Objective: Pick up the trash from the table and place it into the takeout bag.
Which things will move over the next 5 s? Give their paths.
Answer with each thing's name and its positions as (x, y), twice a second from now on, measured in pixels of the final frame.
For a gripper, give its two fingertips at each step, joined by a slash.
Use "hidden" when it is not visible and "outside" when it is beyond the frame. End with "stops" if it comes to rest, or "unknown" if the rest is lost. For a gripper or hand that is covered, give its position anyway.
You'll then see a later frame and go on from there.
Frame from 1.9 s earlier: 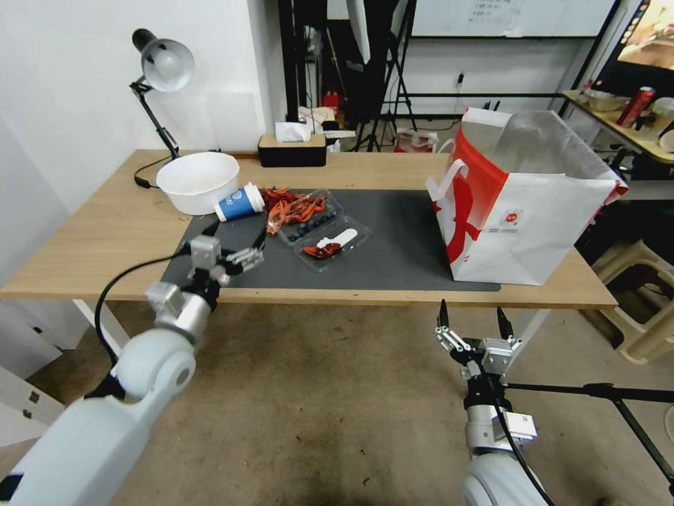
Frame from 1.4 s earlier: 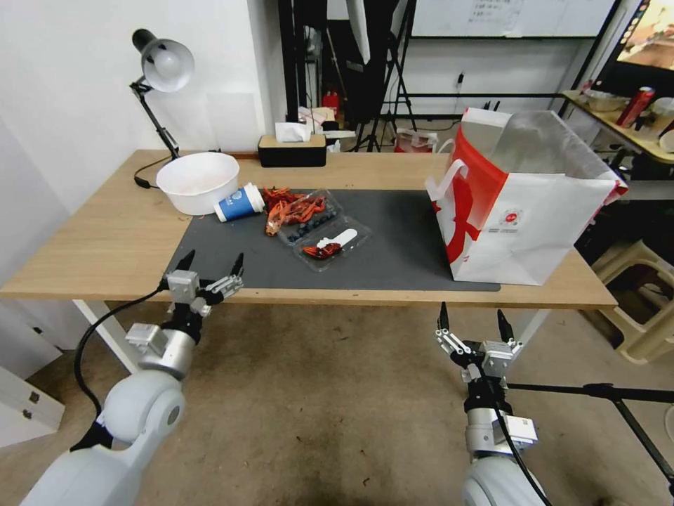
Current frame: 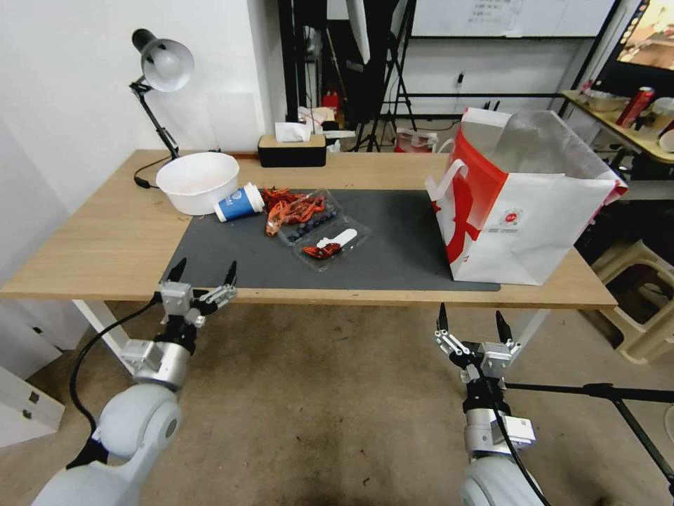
blue paper cup with white lid: (240, 202) (240, 202) (240, 202) (240, 202) (240, 202) (240, 202) (241, 202) (242, 201) (244, 199) (248, 194) (258, 184)
robot's left gripper: (187, 260)/(235, 264) (205, 243)/(250, 250) (207, 211)/(249, 220) (223, 205)/(259, 217) (226, 196)/(260, 211) (231, 188)/(262, 207) (232, 191)/(261, 211) (231, 192)/(259, 213) (234, 193)/(256, 211) (239, 197)/(245, 202) (249, 190)/(249, 190)
robot's right gripper: (496, 312)/(443, 305) (494, 311)/(441, 304) (488, 309)/(435, 302) (485, 308)/(433, 301) stops

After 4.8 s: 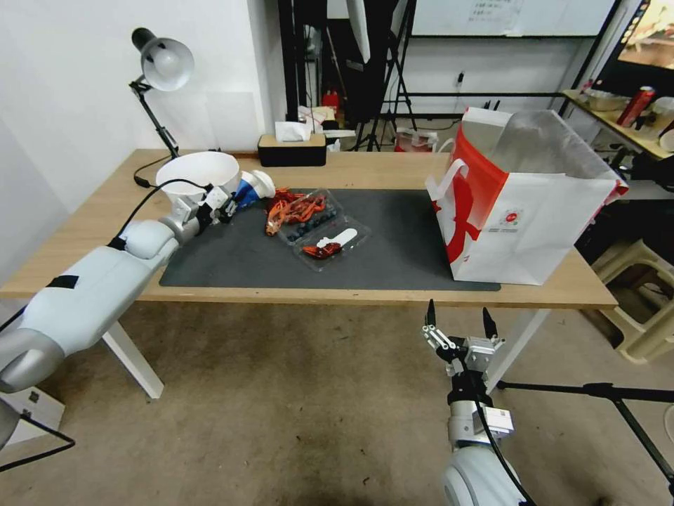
blue paper cup with white lid: (252, 190) (274, 171) (332, 132) (412, 91) (481, 96) (550, 101) hidden hidden hidden hidden hidden
robot's left gripper: (243, 194)/(244, 195) (262, 177)/(262, 177) (316, 142)/(316, 142) (409, 91)/(409, 91) (496, 90)/(497, 91) (531, 106)/(531, 107) (516, 109)/(528, 126) (471, 72)/(509, 106) (367, 92)/(409, 114) (286, 133)/(326, 149) (245, 174)/(285, 185)

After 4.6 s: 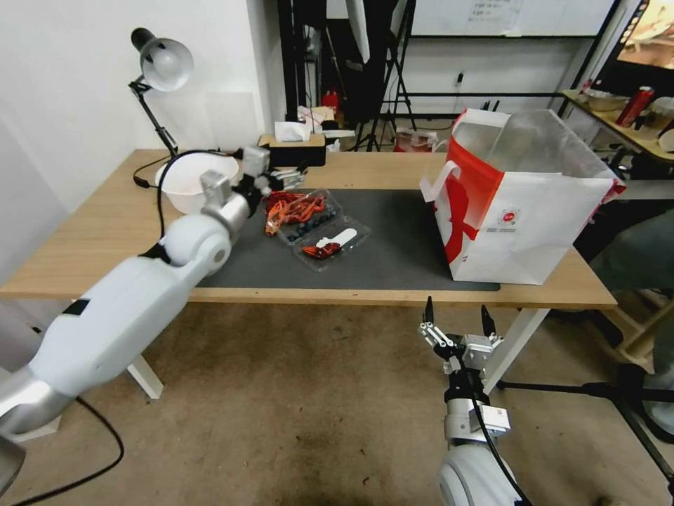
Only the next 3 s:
robot's left gripper: (276, 139)/(316, 153) (240, 179)/(280, 189) (197, 205)/(241, 212) (174, 237)/(220, 242) (162, 266)/(209, 269) (160, 287)/(207, 289) (160, 294)/(208, 296)

